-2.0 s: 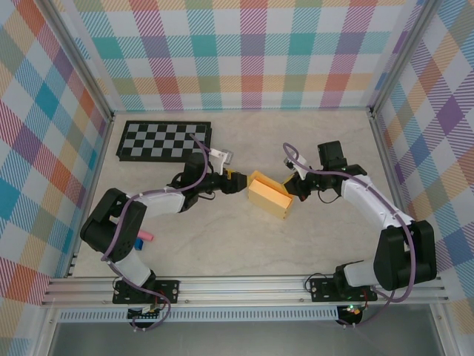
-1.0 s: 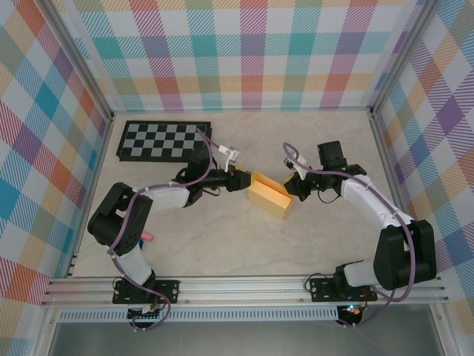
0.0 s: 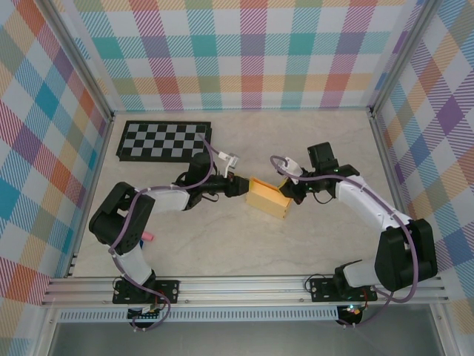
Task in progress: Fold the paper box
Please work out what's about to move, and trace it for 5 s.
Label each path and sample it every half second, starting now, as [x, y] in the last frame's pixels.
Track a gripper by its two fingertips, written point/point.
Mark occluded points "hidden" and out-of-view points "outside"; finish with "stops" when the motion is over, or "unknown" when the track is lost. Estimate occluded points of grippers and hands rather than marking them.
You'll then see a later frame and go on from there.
yellow paper box: [268, 197] [267, 199] [266, 207] [265, 210] [263, 212] [262, 215] [262, 215] [264, 214] stops
robot's left gripper: [249, 182]/[253, 184] [242, 184]/[248, 187] [229, 168]/[239, 172] [232, 182]/[241, 195] [238, 191]/[243, 217] [243, 189]/[248, 214] [250, 199]/[252, 214] stops
robot's right gripper: [279, 189]/[279, 189] [279, 191]/[279, 191] [280, 194]/[280, 194] [277, 197]/[277, 197] [274, 199]/[274, 199] [272, 201]/[272, 201] [272, 202]/[272, 202] [273, 198]/[278, 185] [288, 197]/[297, 193] [286, 196]/[292, 194] [291, 203]/[298, 197]

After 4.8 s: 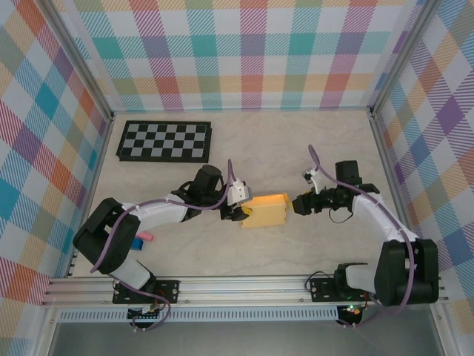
robot's right gripper: [289, 205]/[297, 199] [287, 202]/[294, 196] [285, 203]/[291, 195] [281, 206]/[286, 197] [280, 204]/[283, 200] [280, 200]/[280, 199] [278, 199]/[278, 198] [278, 196]/[278, 196] [277, 195]/[277, 194] [277, 199]/[277, 199] [278, 206]/[286, 196]

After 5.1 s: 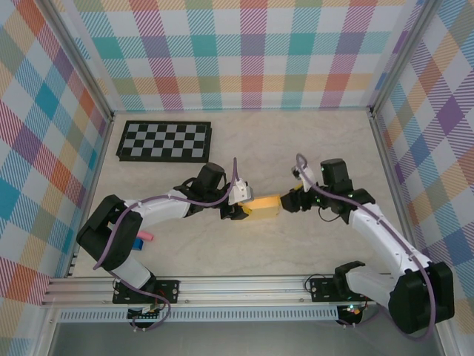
yellow paper box: [258, 208] [257, 208] [258, 209] [260, 210] [259, 209] [259, 210] [258, 209] [257, 210] [254, 212] [249, 212] [248, 210]
robot's left gripper: [249, 201]/[251, 212] [249, 201]/[251, 212] [250, 201]/[251, 212] [251, 202]/[252, 214] [249, 196]/[252, 215] [225, 187]/[241, 201] [222, 192]/[240, 202] [219, 190]/[238, 200] [204, 194]/[225, 204] [171, 187]/[195, 186] [159, 194]/[183, 186]
robot's right gripper: [280, 199]/[290, 192] [279, 189]/[288, 196] [274, 195]/[281, 201] [277, 202]/[281, 206] [278, 200]/[282, 203] [278, 199]/[282, 202] [278, 199]/[284, 203] [281, 206]/[285, 208] [274, 211]/[279, 210] [259, 232]/[266, 214] [251, 217]/[252, 200]

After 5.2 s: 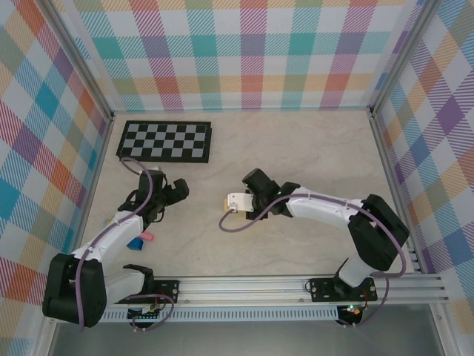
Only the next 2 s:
robot's left gripper: [158, 195]/[181, 186] [153, 187]/[177, 178] [144, 179]/[171, 175] [159, 179]/[184, 180] [154, 177]/[179, 177]
robot's right gripper: [248, 212]/[247, 200] [248, 218]/[246, 202] [262, 202]/[274, 175] [307, 182]/[332, 179] [312, 176]/[337, 176]

